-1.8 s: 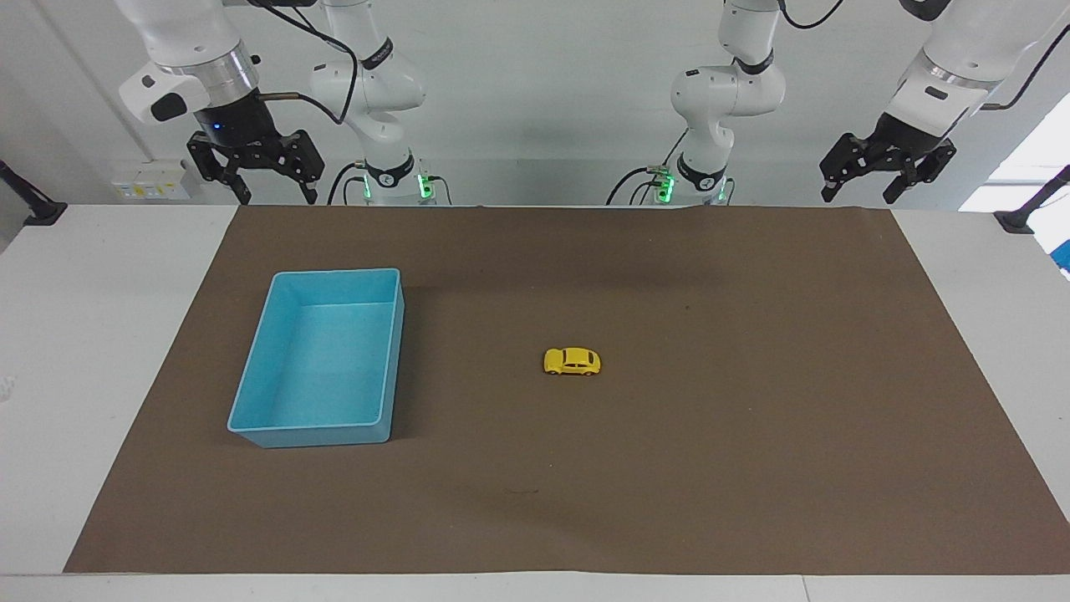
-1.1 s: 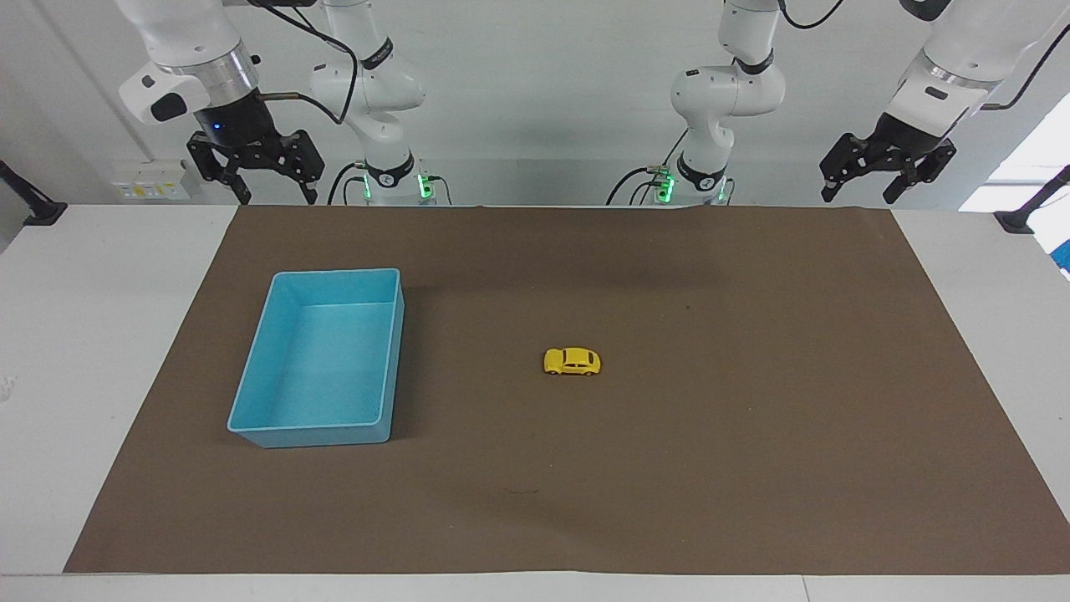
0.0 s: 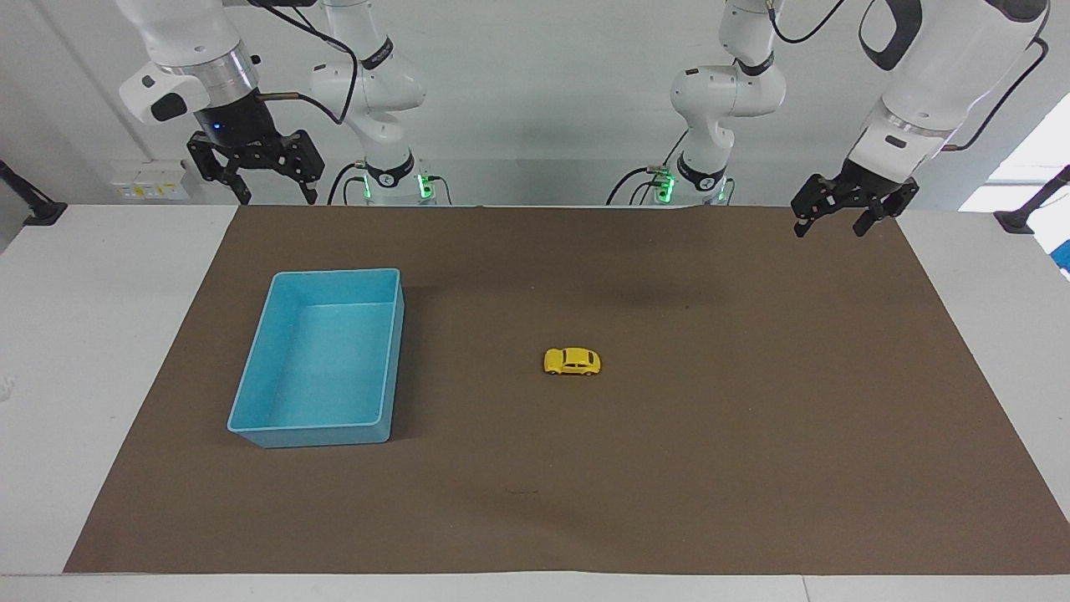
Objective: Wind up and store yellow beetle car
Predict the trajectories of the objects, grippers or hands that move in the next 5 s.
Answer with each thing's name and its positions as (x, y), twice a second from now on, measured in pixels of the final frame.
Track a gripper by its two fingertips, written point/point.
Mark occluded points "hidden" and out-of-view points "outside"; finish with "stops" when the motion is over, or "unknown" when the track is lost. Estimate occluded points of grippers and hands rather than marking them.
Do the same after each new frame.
robot's left gripper: (773, 246)/(826, 241) (745, 271)/(782, 249) (718, 303)/(723, 265) (672, 327)/(660, 286) (632, 343)/(619, 303) (600, 360)/(587, 320) (573, 369)/(562, 331) (583, 375)/(570, 336) (584, 376)/(571, 338) (579, 369)/(573, 351) (579, 369)/(573, 352)

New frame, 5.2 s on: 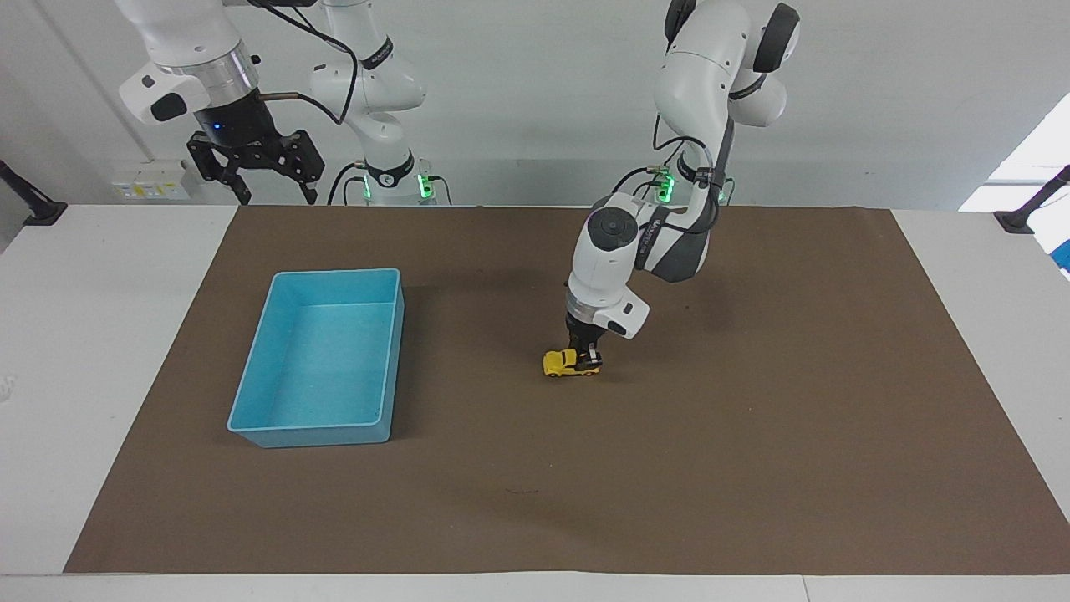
yellow beetle toy car: (570, 363) (579, 363) (601, 365) (624, 365) (638, 367) (658, 368) (678, 370) (546, 374) (435, 386) (426, 383) (421, 381)
robot's left gripper: (579, 369)/(574, 352) (591, 370)/(585, 353) (613, 372)/(608, 354) (635, 374)/(630, 356) (655, 376)/(650, 358) (687, 379)/(681, 361) (703, 389)/(691, 357) (720, 385)/(703, 344) (722, 386)/(705, 344) (728, 386)/(712, 344) (762, 379)/(750, 336)

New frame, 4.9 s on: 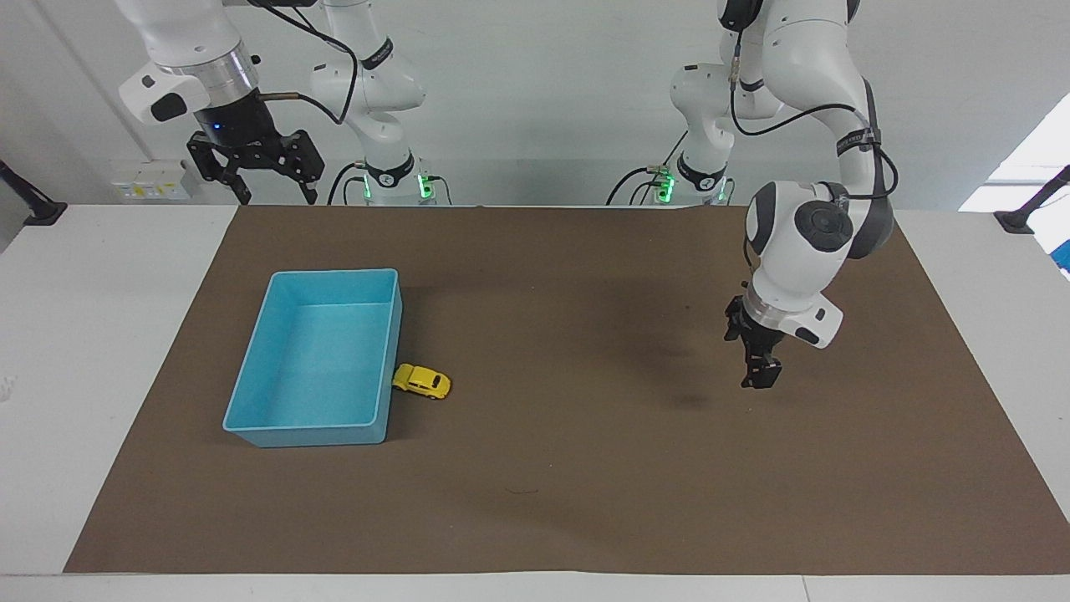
robot's left gripper: (759, 381)/(745, 338) (800, 351)/(801, 311) (812, 319)/(838, 291) (804, 289)/(853, 281) (823, 247)/(877, 242) (831, 214)/(886, 211) (832, 192)/(888, 189) stops
robot's right gripper: (249, 200)/(310, 200) (248, 200)/(310, 200) (242, 205)/(306, 202) (259, 226)/(321, 199) (297, 235)/(334, 197) (317, 257)/(338, 214) (362, 309)/(375, 264) (378, 345)/(388, 299) (398, 372)/(404, 327) (405, 385)/(410, 341) (414, 396)/(417, 353)

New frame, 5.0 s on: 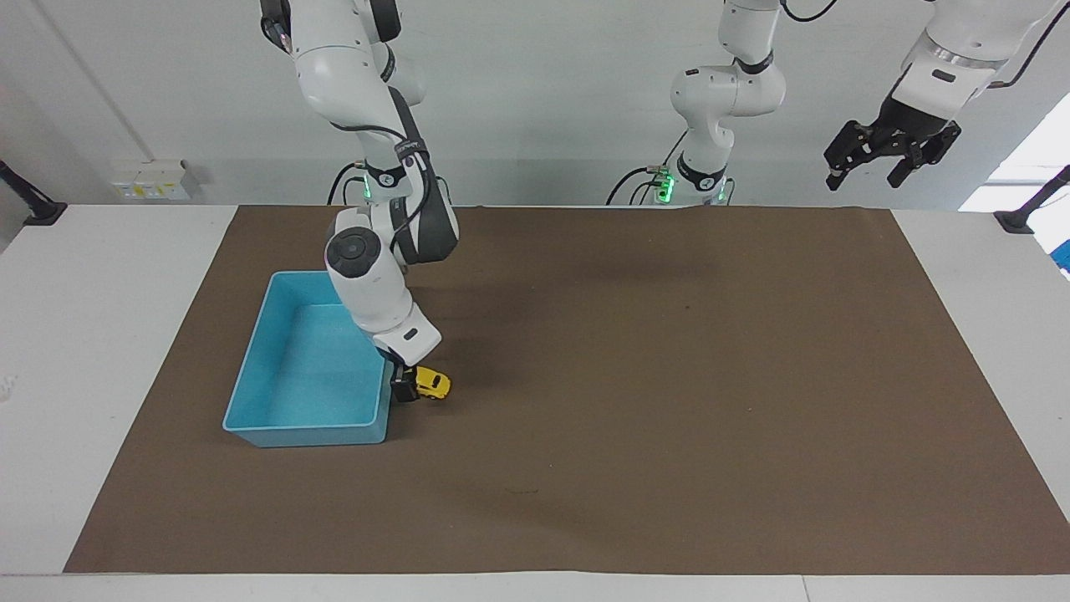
yellow beetle toy car: (421, 381) (421, 381) (422, 381) (426, 379) (436, 372) (430, 351) (394, 341) (357, 340) (329, 334) (322, 335) (325, 348)
robot's right gripper: (414, 396)/(417, 353) (415, 399)/(419, 357) (421, 396)/(425, 363) (432, 391)/(435, 370) (436, 386)/(440, 364) (427, 361)/(432, 339) (366, 352)/(374, 330) (337, 344)/(343, 321) (317, 335)/(323, 314) (319, 344)/(325, 324) (326, 356)/(331, 337)

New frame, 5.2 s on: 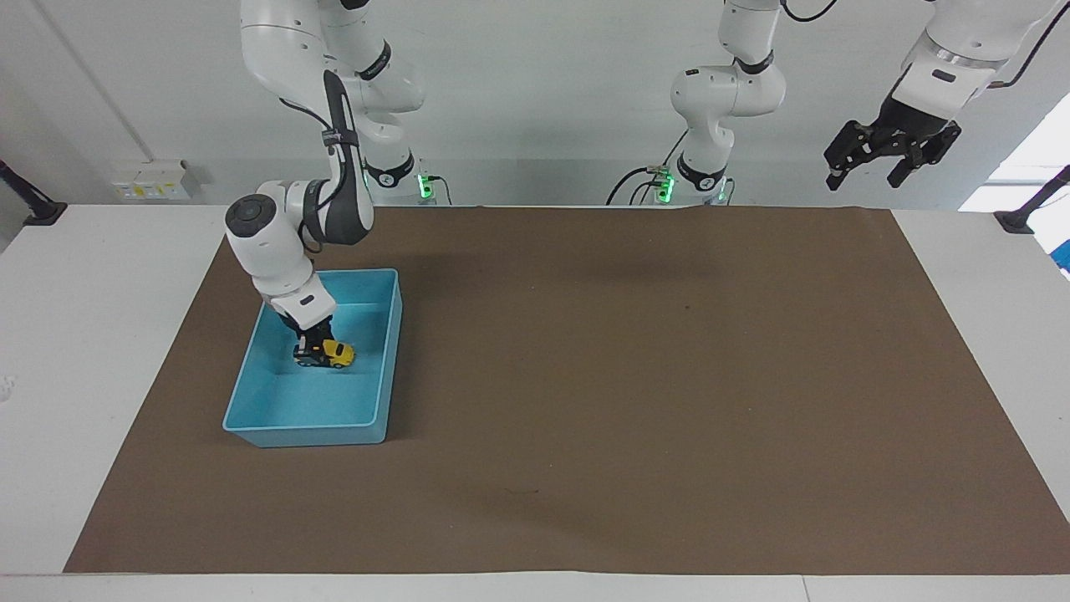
robot's right gripper: (323, 361)/(328, 343) (326, 364)/(330, 345) (320, 371)/(329, 334) (311, 364)/(322, 324) (297, 348)/(313, 307) (283, 315)/(315, 276) (284, 292)/(331, 260) (275, 254)/(334, 238) (280, 236)/(339, 236) (274, 222)/(330, 225) (274, 216)/(331, 219)

